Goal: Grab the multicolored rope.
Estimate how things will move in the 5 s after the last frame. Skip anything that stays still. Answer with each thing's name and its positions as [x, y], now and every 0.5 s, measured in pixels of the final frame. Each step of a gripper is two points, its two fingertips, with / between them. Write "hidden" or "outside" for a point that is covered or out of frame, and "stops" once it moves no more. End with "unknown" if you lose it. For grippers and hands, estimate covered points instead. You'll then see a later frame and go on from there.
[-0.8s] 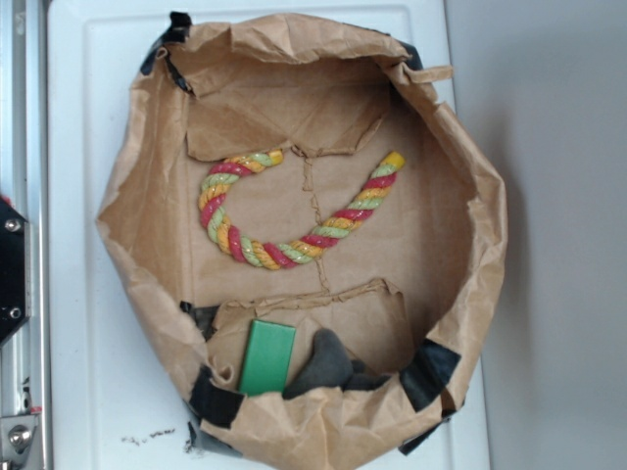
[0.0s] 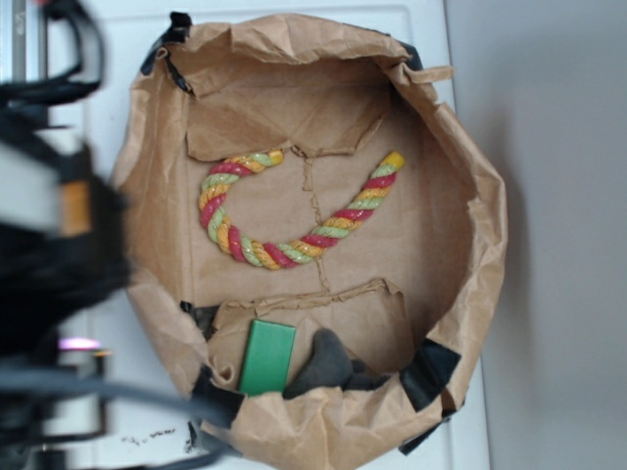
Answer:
robot's right gripper: [103, 231]/[99, 389] [237, 206]/[251, 349] [308, 189]/[329, 305] [312, 190]/[341, 280] [303, 188]/[327, 267] [296, 227]/[310, 274] [266, 254]/[275, 281] [275, 239]/[290, 273] [310, 188]/[351, 254] [315, 209]/[343, 286] [315, 208]/[329, 284]

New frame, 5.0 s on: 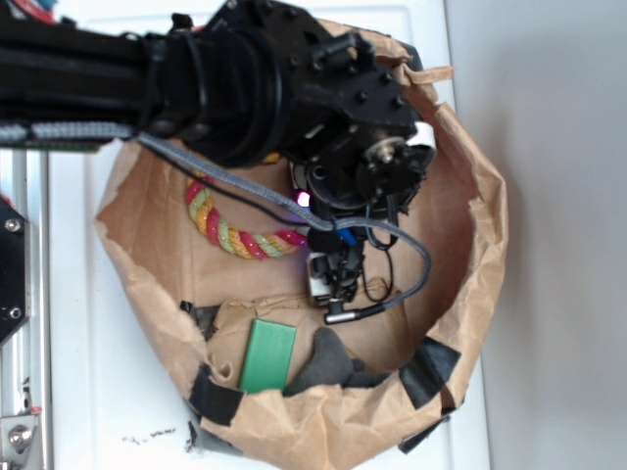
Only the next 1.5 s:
multicolored twisted rope: [284, 205] [274, 205] [264, 205] [253, 208]
robot's right gripper: [315, 208]/[329, 284] [306, 217]/[312, 260] [304, 224]/[309, 255] [264, 224]/[272, 260]

